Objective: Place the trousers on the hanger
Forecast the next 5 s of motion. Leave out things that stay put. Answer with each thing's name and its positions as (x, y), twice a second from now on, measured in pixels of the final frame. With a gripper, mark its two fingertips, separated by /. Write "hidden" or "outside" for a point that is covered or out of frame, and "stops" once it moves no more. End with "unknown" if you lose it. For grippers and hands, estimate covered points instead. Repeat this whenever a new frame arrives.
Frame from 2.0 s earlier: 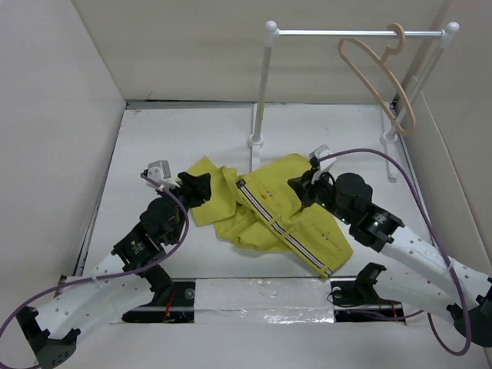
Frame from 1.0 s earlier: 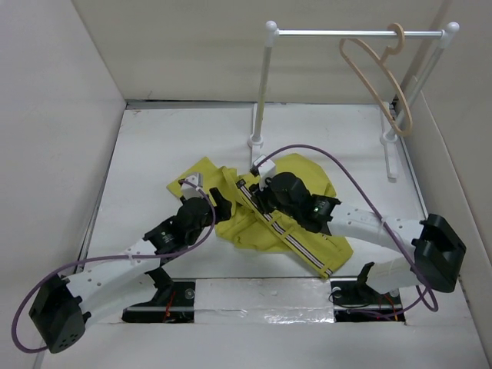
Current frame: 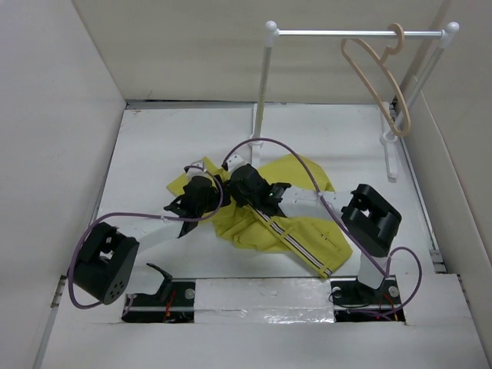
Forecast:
yellow-green trousers: (269, 211) (268, 211) (268, 210) (277, 205) (275, 204) (274, 204) (274, 204) (272, 204) (274, 202) (274, 190) (283, 199)
robot's left gripper: (210, 200)/(228, 194) (215, 194)/(217, 193) (189, 184)/(191, 182) (198, 192)/(216, 183) (204, 196)/(221, 190) (195, 191)/(206, 186) (184, 217)/(196, 208) (193, 212)/(196, 210) (191, 159)/(193, 158) (117, 103)/(118, 100) (127, 106)/(129, 103)
robot's right gripper: (238, 192)/(249, 183) (245, 184)/(245, 184) (302, 154)/(302, 154) (366, 166)/(366, 166) (358, 162)/(358, 162) (353, 160)/(353, 160) (353, 160)/(353, 160) (345, 156)/(345, 156) (351, 148)/(351, 148) (407, 157)/(407, 157) (398, 159)/(398, 159)

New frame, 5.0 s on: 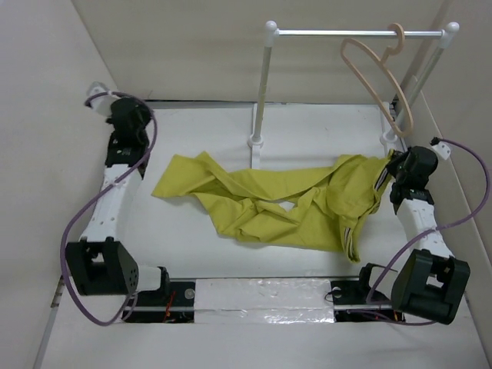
yellow-green trousers: (284, 200) (283, 200) (282, 201) (282, 199) (278, 181) (279, 176) (281, 182) (287, 187) stops
beige plastic hanger: (378, 78) (379, 79) (378, 78) (378, 78) (378, 78) (379, 78) (377, 76) (363, 71) (343, 75) (343, 78) (340, 80)
robot's left gripper: (138, 108)/(141, 104) (178, 159)/(191, 152) (178, 160)/(191, 155) (183, 158)/(185, 157) (127, 114)/(129, 112) (103, 111)/(104, 108) (128, 124)/(130, 122) (136, 122)/(143, 116) (149, 134)/(157, 127) (165, 186)/(170, 182) (170, 199)/(176, 193)
robot's right gripper: (396, 158)/(396, 158) (390, 157)/(390, 157) (382, 158)/(382, 158) (388, 158)/(388, 158) (411, 156)/(411, 156) (423, 151)/(423, 151) (414, 158)/(414, 158) (403, 136)/(408, 141) (381, 137)/(386, 140) (375, 158)/(388, 167) (355, 172)/(362, 175)

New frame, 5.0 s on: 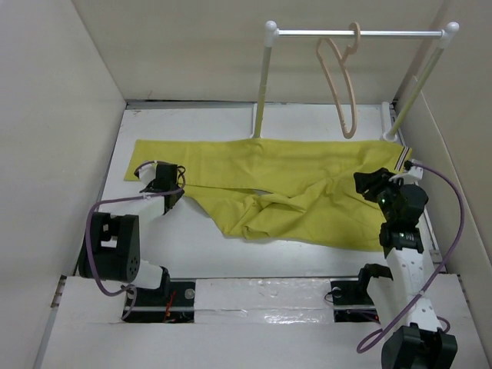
robot's left gripper: (170, 199)/(176, 193) (171, 191)/(177, 185) (174, 183)/(175, 181) (167, 185)/(169, 184) (130, 156)/(132, 154) (100, 162)/(102, 159) (117, 165)/(120, 163) (137, 149)/(139, 147) (137, 133)/(146, 127) (123, 156)/(134, 145) (127, 190)/(134, 176)
robot's right gripper: (354, 172)/(362, 175) (335, 182)/(342, 182) (305, 191)/(310, 190) (240, 192)/(241, 191) (279, 181)/(292, 174) (356, 183)/(375, 190) (327, 183)/(343, 185) (306, 181)/(323, 179) (301, 181)/(319, 177) (306, 181)/(306, 181) (298, 183)/(300, 183)

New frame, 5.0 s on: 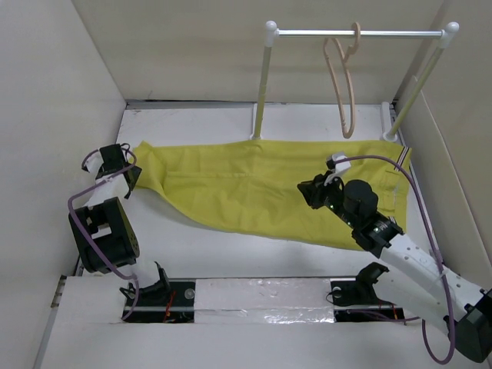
robot's left gripper: (128, 190)/(134, 176) (126, 192)/(131, 177) (127, 185)/(130, 174) (127, 183)/(130, 173) (127, 181)/(130, 171) (128, 183)/(131, 173) (131, 184)/(134, 174) (131, 173)/(132, 170) (120, 143)/(121, 141) (149, 155)/(151, 154) (165, 179)/(168, 179)
robot's right gripper: (298, 183)/(300, 183) (293, 186)/(295, 185) (291, 188)/(293, 187) (291, 188)/(293, 187) (291, 188)/(293, 187) (291, 188)/(293, 187) (291, 189)/(293, 188) (291, 189)/(294, 187) (310, 176)/(331, 176) (360, 180)/(362, 182) (389, 188)/(401, 201)

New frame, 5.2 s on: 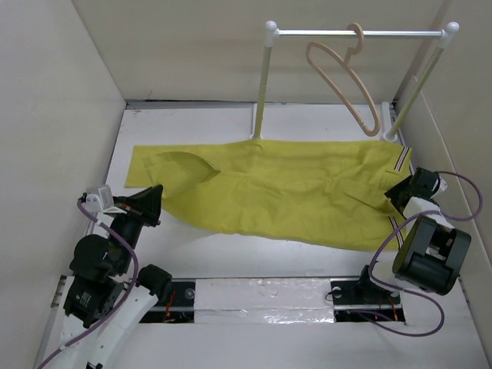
yellow-green trousers: (281, 191) (279, 191) (278, 191) (268, 192) (262, 192) (259, 191) (258, 191) (257, 191) (268, 197) (282, 206) (282, 201)
robot's left gripper: (159, 183)/(162, 183) (154, 186)/(156, 186) (158, 185)/(161, 185) (157, 185)/(160, 185) (157, 185)/(160, 185) (154, 186)/(157, 186) (149, 190)/(152, 190) (148, 191)/(151, 190) (147, 191)/(150, 191) (147, 191)/(150, 191) (136, 189)/(139, 188)
robot's right gripper: (391, 196)/(400, 207) (389, 185)/(389, 185) (386, 169)/(397, 180) (379, 176)/(379, 176) (362, 157)/(365, 158) (386, 192)/(386, 192) (386, 213)/(393, 223) (378, 213)/(381, 219) (393, 205)/(393, 205) (434, 213)/(434, 213) (430, 193)/(430, 193)

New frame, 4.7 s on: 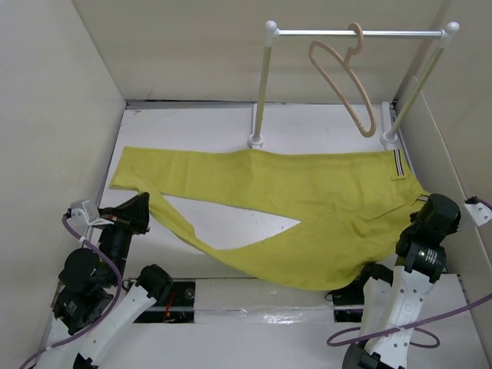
yellow-green trousers: (286, 209) (279, 197) (274, 187) (272, 182) (273, 178) (275, 175) stops
robot's left gripper: (145, 191)/(148, 191) (131, 188)/(134, 186) (137, 182)/(140, 180) (122, 179)/(124, 177) (125, 164)/(127, 162) (129, 151)/(132, 149) (126, 151)/(139, 143) (131, 170)/(143, 159) (138, 205)/(145, 191) (138, 196)/(143, 184) (140, 189)/(141, 187)
robot's right gripper: (433, 215)/(433, 215) (423, 180)/(423, 180) (412, 148)/(412, 148) (406, 142)/(406, 142) (399, 141)/(399, 141) (395, 136)/(395, 136) (385, 124)/(398, 135) (380, 144)/(387, 152) (355, 164)/(355, 164) (347, 177)/(357, 182) (379, 188)/(388, 202)

